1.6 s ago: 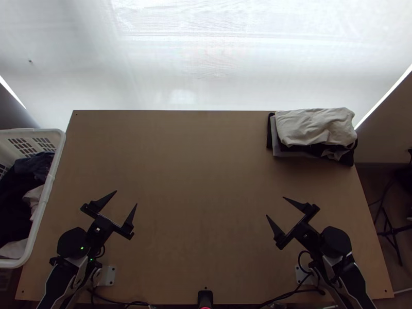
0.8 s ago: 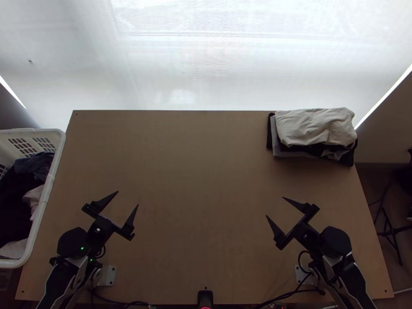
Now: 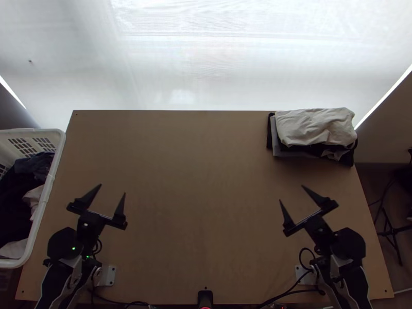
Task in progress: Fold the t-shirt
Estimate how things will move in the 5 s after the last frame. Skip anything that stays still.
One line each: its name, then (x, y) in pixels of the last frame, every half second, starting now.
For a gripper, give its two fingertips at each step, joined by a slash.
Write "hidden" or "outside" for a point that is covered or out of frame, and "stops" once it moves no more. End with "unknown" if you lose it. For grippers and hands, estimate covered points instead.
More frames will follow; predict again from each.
black printed t-shirt: (12, 201) (12, 201) (12, 201) (12, 201) (12, 201) (11, 200) (7, 193) (40, 164) (99, 125) (158, 173) (169, 178)
robot's left gripper: (105, 185)/(129, 196) (35, 146)/(63, 138) outside outside outside/(7, 209) (4, 215)/(5, 215) outside outside (82, 85)/(82, 85) (170, 152)/(170, 152) (211, 178)/(211, 178)
robot's right gripper: (276, 202)/(299, 186) (307, 160)/(335, 158) (311, 151)/(341, 150) (311, 157)/(341, 154) (313, 161)/(343, 157) (318, 158)/(350, 152) (324, 154)/(357, 150) (323, 161)/(355, 157) (327, 165)/(360, 162) (330, 163)/(363, 161) (331, 164)/(364, 161)

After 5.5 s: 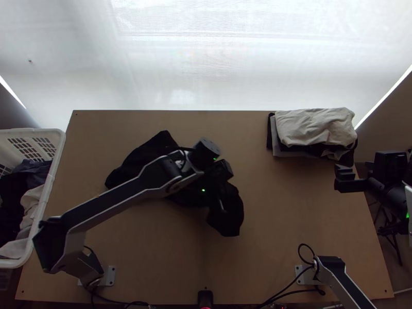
black printed t-shirt: (176, 182) (193, 189) (198, 188) stops
robot's left gripper: (236, 197)/(236, 197) (262, 214)/(262, 214) (269, 207)/(270, 210) (239, 151)/(251, 168) (146, 131)/(160, 139) (128, 152)/(142, 156) (139, 157)/(152, 161) (147, 158)/(152, 160) (145, 157)/(145, 157) stops
robot's right gripper: (332, 165)/(365, 163) (333, 168)/(365, 166) (336, 169)/(369, 168) (335, 172)/(368, 172) (331, 174)/(364, 172) (330, 173)/(363, 172) (333, 174)/(365, 174) (334, 175)/(366, 175) (301, 210)/(327, 200) (283, 243)/(298, 219) (266, 229)/(278, 203)

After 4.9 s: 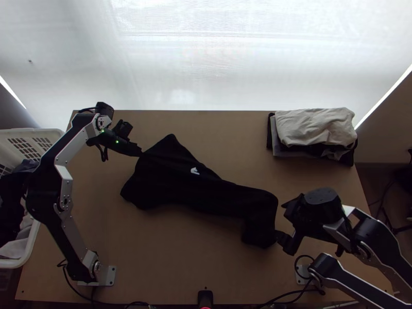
black printed t-shirt: (198, 191) (196, 189) (191, 182) (187, 175) (184, 171) (182, 169) (181, 168) stops
robot's left gripper: (142, 157)/(142, 157) (141, 152)/(141, 152) (137, 137)/(137, 137) (135, 125)/(135, 125) (130, 117)/(130, 117) (130, 117)/(130, 117) (127, 120)/(127, 120) (122, 123)/(122, 123) stops
robot's right gripper: (269, 232)/(282, 207) (253, 227)/(265, 202) (248, 228)/(260, 204) (247, 234)/(257, 209) (241, 256)/(247, 229) (239, 258)/(235, 229) (241, 248)/(239, 220) (240, 243)/(240, 216) (230, 237)/(229, 212) (228, 238)/(226, 215) (226, 223)/(226, 220)

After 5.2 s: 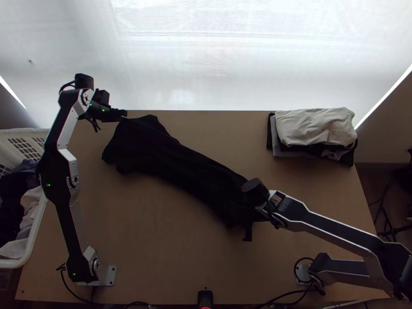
black printed t-shirt: (178, 166) (178, 165) (184, 157) (191, 150) (195, 142) (191, 142) (203, 168) (205, 192) (208, 216) (214, 207) (204, 166)
robot's left gripper: (122, 121)/(122, 121) (122, 121)/(122, 121) (123, 122)/(123, 122) (116, 111)/(116, 111) (77, 106)/(77, 106) (43, 106)/(43, 106) (10, 114)/(10, 114) outside (8, 162)/(8, 162) (65, 150)/(65, 150) (92, 116)/(92, 116)
robot's right gripper: (228, 216)/(228, 215) (228, 209)/(228, 208) (223, 185)/(223, 185) (250, 124)/(250, 124) (294, 84)/(294, 84) (348, 77)/(348, 77) outside outside outside (374, 155)/(374, 155) (312, 121)/(312, 121)

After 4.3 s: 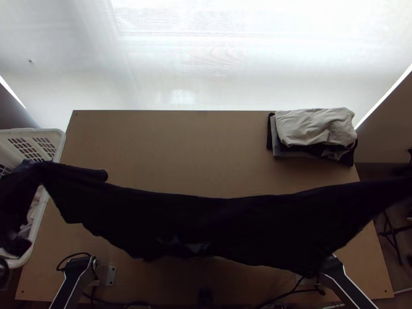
black printed t-shirt: (218, 223) (208, 182) (199, 142) (197, 122) (202, 161) (199, 208) (195, 204) (194, 197) (194, 187) (190, 184) (189, 183)
robot's left gripper: (45, 162)/(45, 162) (85, 129)/(85, 129) (88, 93)/(88, 93) (40, 41)/(40, 41) outside (29, 81)/(29, 81) (104, 129)/(104, 129) (120, 126)/(120, 126) (123, 117)/(123, 117) (120, 116)/(124, 116) (104, 122)/(121, 119)
robot's right gripper: outside (322, 140)/(322, 140) (324, 86)/(324, 86) (388, 31)/(388, 31) outside (410, 82)/(410, 82) (312, 129)/(312, 129) (297, 111)/(297, 111) (291, 97)/(291, 97) (284, 95)/(293, 91) (295, 116)/(318, 110)

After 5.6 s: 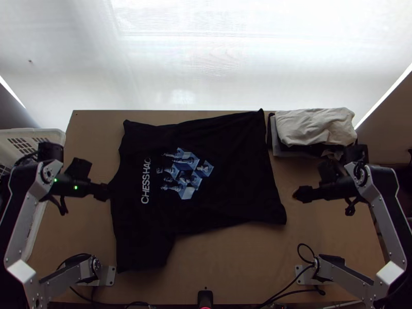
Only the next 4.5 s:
black printed t-shirt: (189, 183) (189, 183) (189, 183) (189, 183) (189, 183) (189, 182) (189, 182) (188, 182) (189, 148) (200, 174)
robot's left gripper: (101, 191)/(118, 195) (109, 223)/(125, 229) (111, 227)/(127, 235) (109, 228)/(126, 235) (124, 227)/(125, 227) (125, 225)/(125, 225) (124, 222)/(124, 222) (120, 218)/(120, 218) (92, 168)/(92, 169) (48, 138)/(48, 138)
robot's right gripper: (291, 197)/(310, 194) (286, 218)/(305, 213) (279, 229)/(297, 220) (278, 231)/(295, 222) (277, 233)/(295, 225) (273, 227)/(288, 218) (273, 220)/(284, 214) (278, 219)/(279, 219) (294, 158)/(295, 158) (380, 125)/(381, 124)

